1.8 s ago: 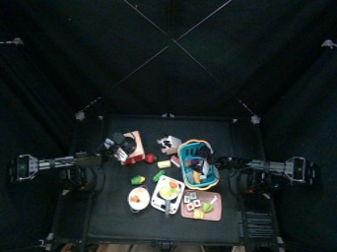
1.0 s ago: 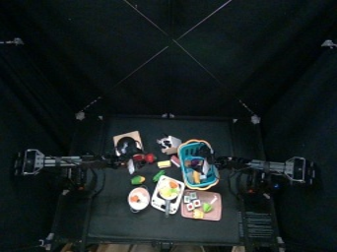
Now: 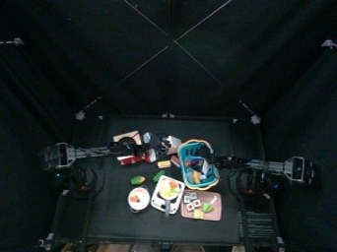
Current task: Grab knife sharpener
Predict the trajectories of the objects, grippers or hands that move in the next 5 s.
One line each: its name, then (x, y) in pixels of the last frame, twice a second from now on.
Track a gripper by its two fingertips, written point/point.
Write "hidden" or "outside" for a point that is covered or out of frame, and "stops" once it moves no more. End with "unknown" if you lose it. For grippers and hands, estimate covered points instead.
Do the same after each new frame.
left gripper: (168, 147)/(165, 139) (169, 145)/(165, 138) (166, 145)/(162, 138) (162, 149)/(160, 141) (167, 156)/(167, 147) (168, 159)/(170, 147) (168, 159)/(170, 145) (169, 152)/(169, 140) (173, 151)/(172, 140) (172, 162)/(173, 152) (169, 153)/(170, 142)

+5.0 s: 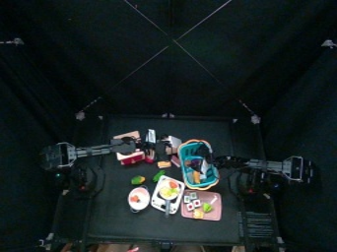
left gripper: (170, 153)/(170, 142) (168, 152)/(169, 141) (167, 153)/(169, 142) (166, 154)/(171, 144) (167, 155)/(172, 145) (167, 155)/(172, 145) (168, 154)/(172, 146) (167, 153)/(170, 146) (167, 151)/(169, 147) (165, 151)/(167, 148) (163, 152)/(164, 148)

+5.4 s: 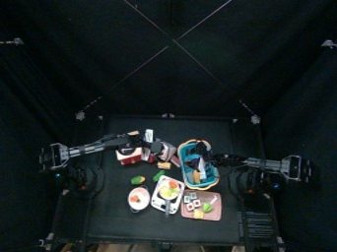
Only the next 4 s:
left gripper: (162, 152)/(163, 148) (163, 150)/(163, 147) (162, 150)/(163, 147) (162, 150)/(162, 147) (158, 150)/(159, 147) (155, 150)/(155, 147) (151, 150)/(152, 147) (146, 151)/(146, 148) (140, 151)/(141, 149)
right gripper: (185, 165)/(188, 155) (170, 161)/(174, 148) (164, 158)/(168, 144) (163, 156)/(167, 144) stops

